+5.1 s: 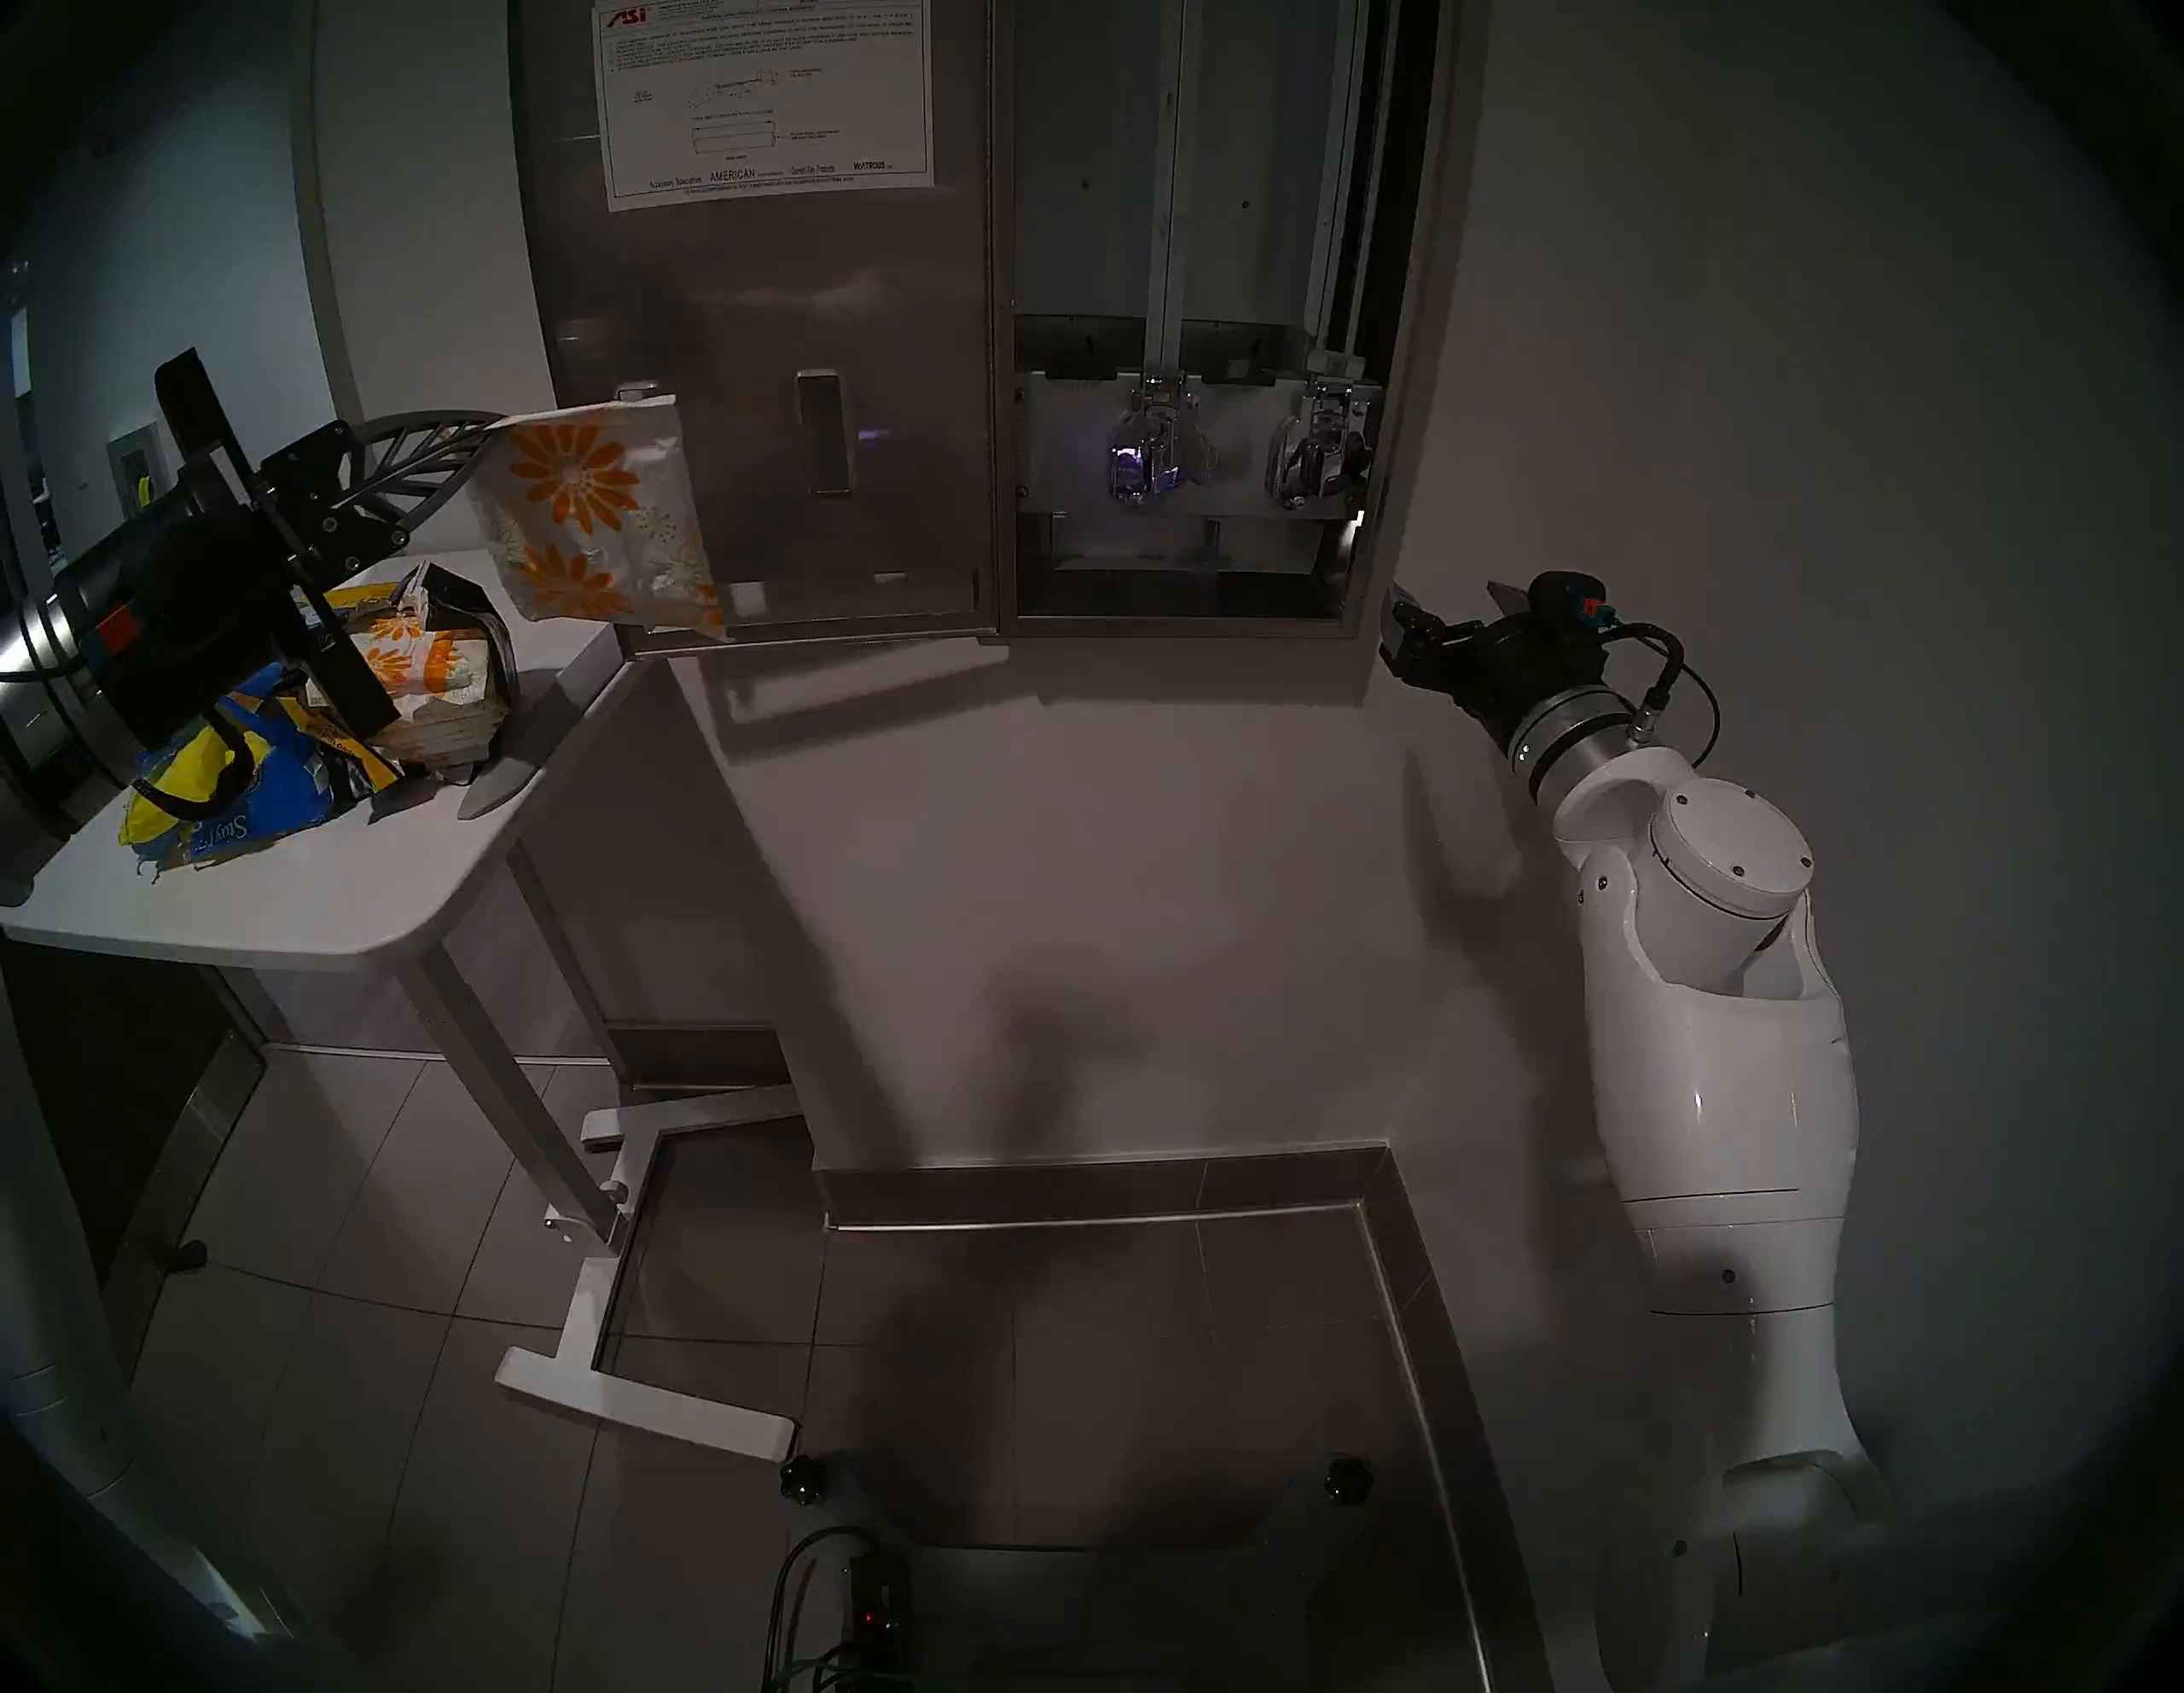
white pad with orange flowers: (597, 515) (693, 515) (764, 536) (762, 529) (786, 524) (870, 509) (982, 487) (1029, 477) stops
robot's left gripper: (401, 460)/(405, 467) (506, 453)/(510, 461) (605, 471)/(609, 478) (605, 460)/(609, 468) (604, 454)/(608, 462) (766, 420)/(769, 428) (856, 363)/(859, 371) (918, 395)/(920, 403) (909, 381)/(911, 390) stops
robot's right gripper: (1516, 612)/(1419, 612) (1516, 612)/(1419, 612) (1516, 612)/(1419, 612) (1516, 612)/(1419, 612) (1516, 612)/(1419, 612) (1516, 612)/(1419, 612) (1516, 612)/(1419, 612) (1516, 612)/(1420, 612) (1514, 611)/(1418, 612) (1498, 596)/(1406, 598) (1469, 552)/(1384, 552)

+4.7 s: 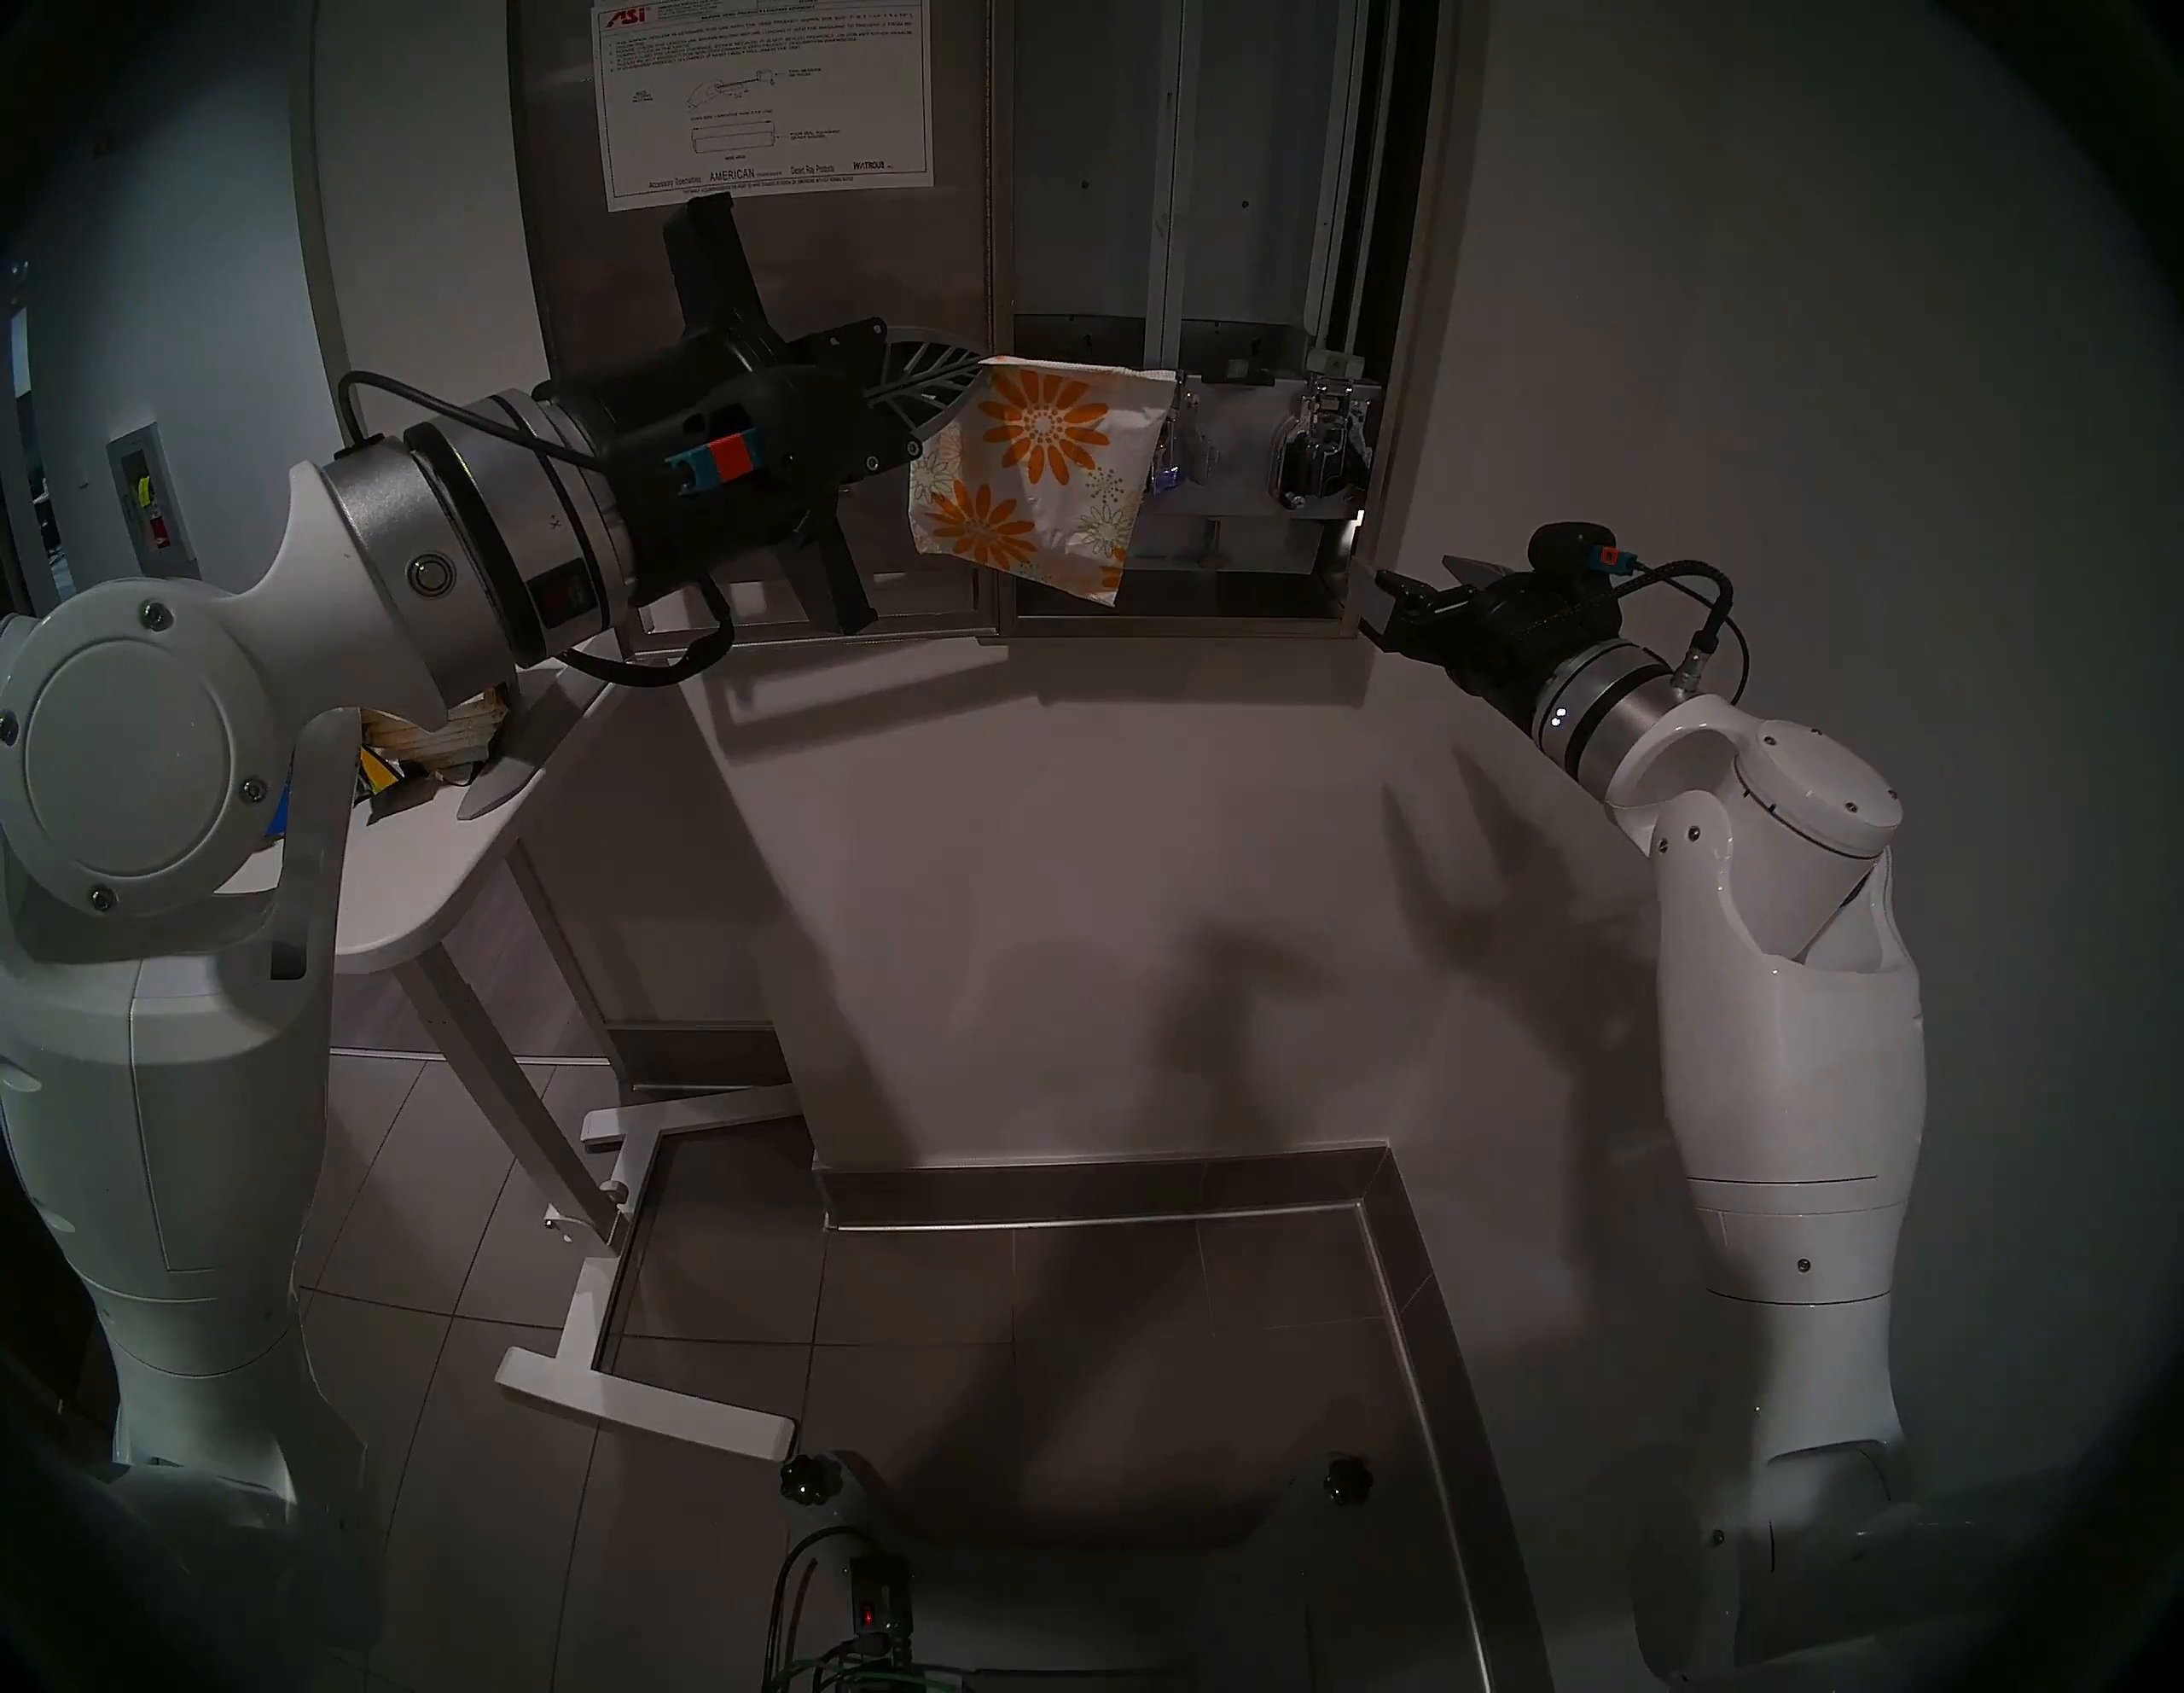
white pad with orange flowers: (1037, 474) (1041, 474) (1044, 474) (1044, 474) (1044, 474) (1044, 474) (1044, 472) (1054, 447) (1068, 430) (1082, 427) (1125, 422)
robot's left gripper: (911, 376)/(914, 384) (913, 375)/(916, 383) (915, 375)/(918, 383) (915, 375)/(918, 383) (915, 374)/(918, 382) (915, 373)/(918, 382) (915, 374)/(917, 382) (915, 373)/(917, 381) (919, 379)/(921, 387) (922, 383)/(924, 392) (856, 272)/(924, 481)
robot's right gripper: (1484, 584)/(1394, 585) (1469, 533)/(1387, 533) (1427, 506)/(1359, 502) (1331, 521)/(1264, 524) (1289, 523)/(1223, 532) (1282, 492)/(1215, 503) (1211, 491)/(1140, 500) (1195, 483)/(1127, 488) (1181, 468)/(1179, 468) (1193, 463)/(1191, 463) (1218, 469)/(1216, 469)

